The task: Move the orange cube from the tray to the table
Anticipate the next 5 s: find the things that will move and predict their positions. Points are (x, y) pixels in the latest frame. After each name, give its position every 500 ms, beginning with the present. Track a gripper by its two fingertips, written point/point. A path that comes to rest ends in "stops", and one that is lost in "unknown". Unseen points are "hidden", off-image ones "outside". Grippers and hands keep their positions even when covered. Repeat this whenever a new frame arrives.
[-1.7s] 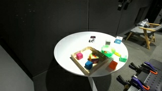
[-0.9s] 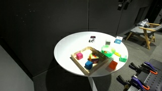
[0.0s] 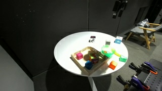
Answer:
gripper: (120, 17)/(114, 19) (111, 25)/(106, 27) (105, 32)/(99, 36) (102, 38)/(96, 42) (101, 42)/(95, 45) (101, 45)/(94, 48) (99, 47)/(91, 49) (98, 50)/(90, 52) (98, 52)/(91, 54) (99, 53)/(91, 56) (98, 54)/(92, 56)

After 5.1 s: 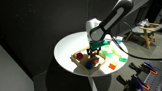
gripper: (98, 54)/(92, 56) (94, 54)/(93, 55) (95, 51)/(94, 51) (96, 46)/(94, 46) (98, 42)/(92, 45) (100, 39)/(92, 42) (100, 40)/(92, 43) (99, 43)/(92, 47) (97, 47)/(90, 50) (98, 49)/(90, 53) (99, 51)/(92, 54)

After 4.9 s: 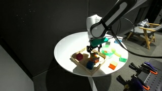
multicolored orange soft cube: (95, 57) (95, 58) (95, 58) (94, 57) (95, 54) (96, 51) (99, 48) (104, 45) (108, 42) (111, 41) (113, 41)
gripper: (99, 51)/(91, 54) (99, 53)/(92, 56) (99, 55)/(92, 57) (97, 55)/(93, 57) (97, 52)/(94, 53) (98, 48)/(95, 50) (101, 45)/(100, 47) (106, 42)/(105, 44) (111, 40)/(109, 42) (113, 39)/(112, 40) (115, 39)/(113, 40)

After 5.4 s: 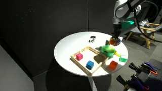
multicolored orange soft cube: (115, 42) (116, 43) (116, 43) (116, 43) (117, 44) (119, 42) (120, 41) (120, 40) (120, 40) (119, 42) (119, 43)
gripper: (117, 40)/(115, 41) (119, 41)/(117, 43) (119, 41)/(117, 43) (119, 41)/(117, 43) (119, 42)/(117, 43) (122, 41)/(119, 42) (123, 38)/(120, 39) (123, 38)/(120, 38) (122, 39)/(119, 40) (122, 41)/(119, 41) (122, 42)/(119, 42)

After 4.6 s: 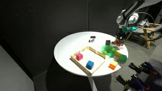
gripper: (122, 41)/(119, 42) (121, 42)/(119, 43) (123, 42)/(117, 42) (123, 41)/(117, 42) (123, 39)/(116, 40) (122, 35)/(116, 36) (121, 32)/(114, 33) (118, 32)/(112, 33) (119, 32)/(113, 33) (120, 32)/(115, 34) (123, 31)/(118, 33)

